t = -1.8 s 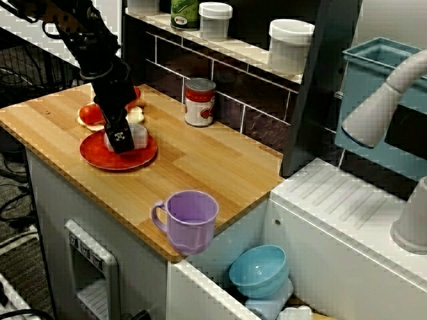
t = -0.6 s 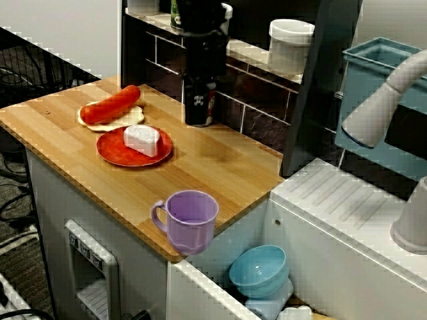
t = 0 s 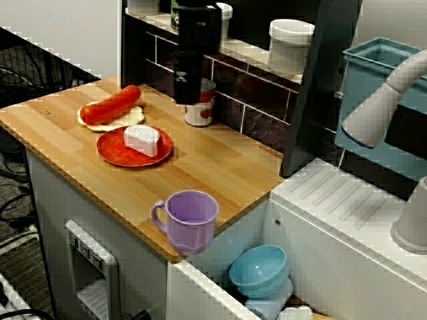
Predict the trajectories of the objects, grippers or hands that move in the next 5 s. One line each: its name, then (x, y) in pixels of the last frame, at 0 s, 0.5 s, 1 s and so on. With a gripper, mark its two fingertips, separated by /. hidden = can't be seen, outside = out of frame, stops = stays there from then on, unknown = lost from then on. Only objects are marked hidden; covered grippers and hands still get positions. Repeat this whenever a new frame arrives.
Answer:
black robot gripper: (186, 103)/(197, 89) (157, 99)/(174, 86) (138, 109)/(159, 98) (121, 123)/(146, 113) (105, 137)/(133, 129) (124, 123)/(149, 115) (136, 122)/(159, 112) (138, 137)/(158, 123) (133, 145)/(153, 130) (131, 150)/(147, 136) (128, 152)/(141, 139)

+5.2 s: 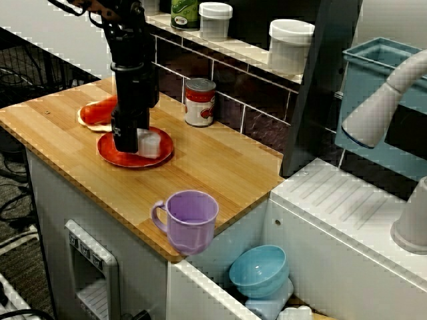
white toy food block: (141, 142) (173, 136) (221, 152) (240, 157) (229, 154) (221, 157) (217, 165) (214, 172) stops
black robot gripper: (126, 151)/(140, 139) (154, 143)/(167, 132) (203, 160)/(215, 147) (222, 165)/(233, 152) (210, 162)/(221, 149) (198, 154)/(210, 140) (189, 143)/(201, 129) (177, 135)/(190, 120) (155, 140)/(171, 123) (143, 138)/(158, 120) (134, 132)/(146, 113)

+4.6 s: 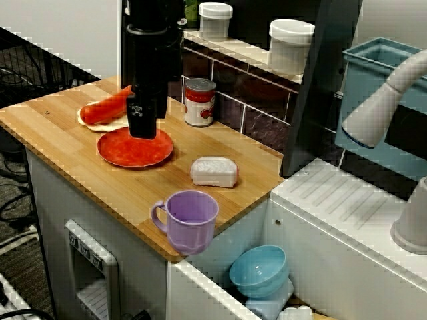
black robot gripper: (142, 137)/(156, 119) (132, 130)/(144, 112) (135, 126)/(144, 108) (157, 135)/(163, 116) (162, 138)/(168, 118) (164, 141)/(169, 121) (165, 154)/(167, 132) (170, 169)/(164, 143) (176, 191)/(160, 160) (184, 205)/(166, 173) (197, 207)/(179, 176)

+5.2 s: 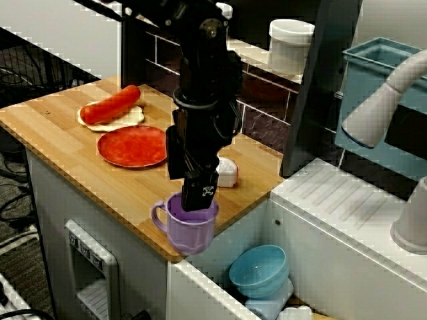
purple mug: (188, 221) (188, 221) (187, 221) (184, 213) (194, 200) (204, 186) (205, 186) (204, 188) stops
black robot gripper: (197, 209)/(179, 178) (196, 217)/(178, 185) (191, 221)/(182, 206) (187, 211)/(179, 197) (197, 196)/(189, 184) (208, 182)/(199, 170) (207, 181)/(192, 164) (200, 179)/(179, 157) (180, 165)/(162, 146) (157, 165)/(149, 146) (145, 174)/(152, 151)

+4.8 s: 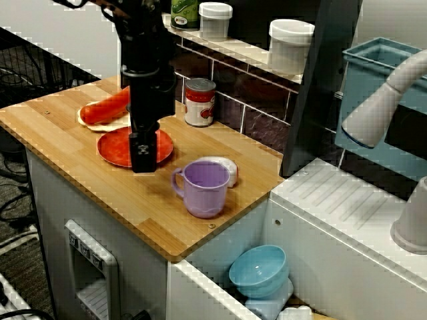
purple mug: (203, 189) (203, 189) (203, 189) (205, 189) (226, 208) (259, 251) (256, 265) stops
black robot gripper: (144, 172)/(147, 149) (146, 177)/(158, 154) (150, 179)/(164, 162) (158, 180)/(168, 170) (181, 192)/(189, 182) (218, 213)/(226, 201) (221, 209)/(229, 196) (200, 188)/(209, 174) (194, 189)/(206, 169) (196, 176)/(207, 157) (199, 164)/(208, 145)

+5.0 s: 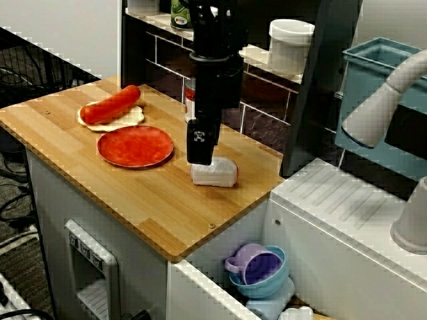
white toy food block: (214, 172) (214, 172) (214, 172) (214, 172) (211, 172) (208, 172) (180, 156) (147, 144) (125, 138) (119, 134) (120, 137)
black robot gripper: (199, 164)/(208, 145) (204, 164)/(209, 145) (208, 170)/(208, 149) (208, 181)/(206, 158) (206, 180)/(204, 161) (205, 179)/(203, 163) (174, 162)/(175, 148) (139, 150)/(143, 137) (116, 144)/(121, 131) (110, 141)/(116, 128) (112, 144)/(117, 131)

